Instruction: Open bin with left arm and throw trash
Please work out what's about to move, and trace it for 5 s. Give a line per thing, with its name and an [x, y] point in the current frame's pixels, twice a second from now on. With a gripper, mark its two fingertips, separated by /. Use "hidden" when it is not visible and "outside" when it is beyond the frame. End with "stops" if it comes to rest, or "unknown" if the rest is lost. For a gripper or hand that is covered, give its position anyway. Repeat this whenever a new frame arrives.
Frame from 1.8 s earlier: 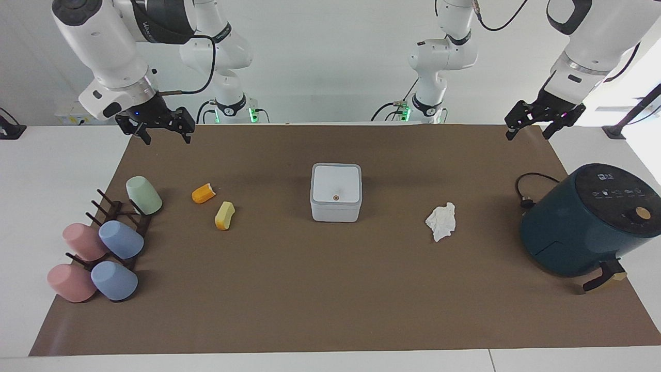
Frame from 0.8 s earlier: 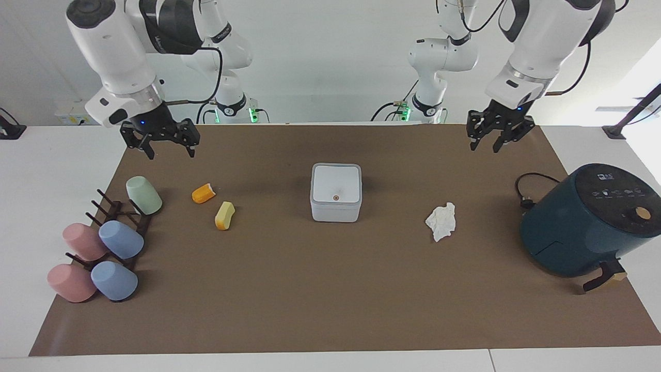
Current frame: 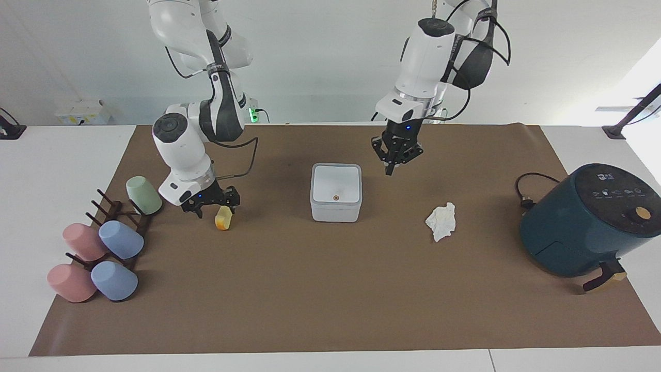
white bin lid: [337, 183] [337, 183] [337, 181] [337, 164] [337, 160] stops
pale yellow food piece: [224, 215] [225, 215] [226, 215] [232, 205] [306, 180] [337, 170] [337, 171] [333, 182] stops
robot's left gripper: [376, 181]/[376, 181] [339, 195]/[339, 196] [336, 197]/[337, 198] [367, 165]/[368, 165] [422, 165]/[423, 165] [467, 166]/[493, 165] [503, 148]/[537, 147] [481, 180]/[514, 180] [445, 211]/[474, 211] [430, 219]/[452, 219] [434, 219]/[436, 219]
robot's right gripper: [203, 216]/[233, 212] [212, 217]/[236, 215] [224, 217]/[227, 216] [233, 202]/[235, 202] [312, 176]/[314, 176] [340, 169]/[342, 169] [326, 171]/[346, 172] [316, 173]/[345, 174] [276, 194]/[308, 188] [203, 213]/[234, 208] [193, 192]/[218, 202]

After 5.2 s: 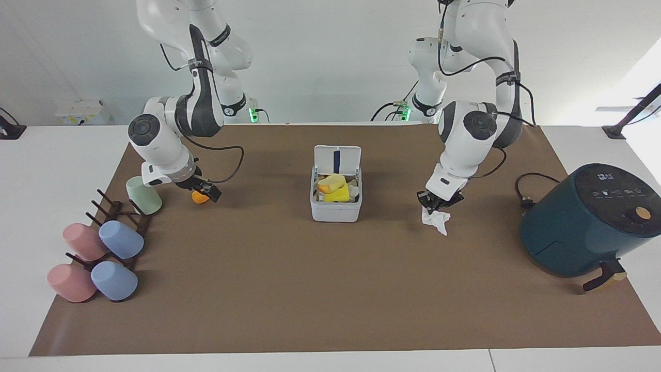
orange food piece: [202, 193] [202, 193] [203, 194] [208, 193] [225, 192] [270, 186] [307, 179] [332, 174] [344, 178] stops
crumpled white tissue: [436, 218] [389, 204] [341, 191] [342, 192] [340, 192] [337, 190] [337, 190] stops
robot's left gripper: [429, 213]/[431, 212] [357, 197]/[359, 197] [329, 187]/[331, 187] [331, 196]/[333, 196] [329, 195]/[341, 194] [330, 175]/[357, 173] [383, 166]/[412, 163] [450, 157]/[481, 154] [493, 138]/[526, 136] [507, 136]/[542, 133] [508, 135]/[542, 132]
robot's right gripper: [192, 188]/[215, 199] [194, 189]/[213, 199] [201, 194]/[211, 199] [204, 190]/[215, 193] [222, 191]/[234, 193] [271, 181]/[283, 186] [316, 174]/[325, 180] [337, 167]/[346, 173] [331, 165]/[346, 177] [284, 183]/[307, 191] [181, 178]/[217, 179]

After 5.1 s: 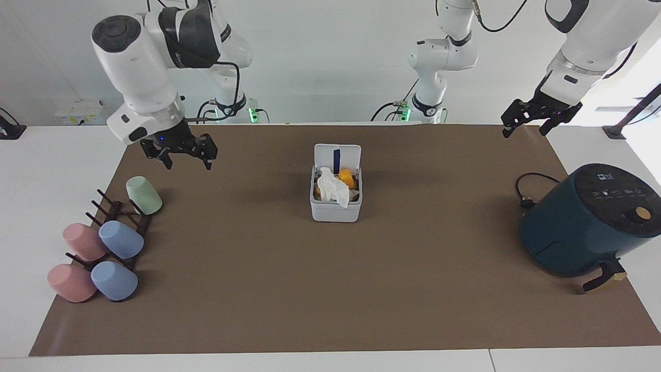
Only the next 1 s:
robot's right gripper: [171, 166]/[208, 167] [142, 144]/[181, 145] [142, 149]/[181, 149]

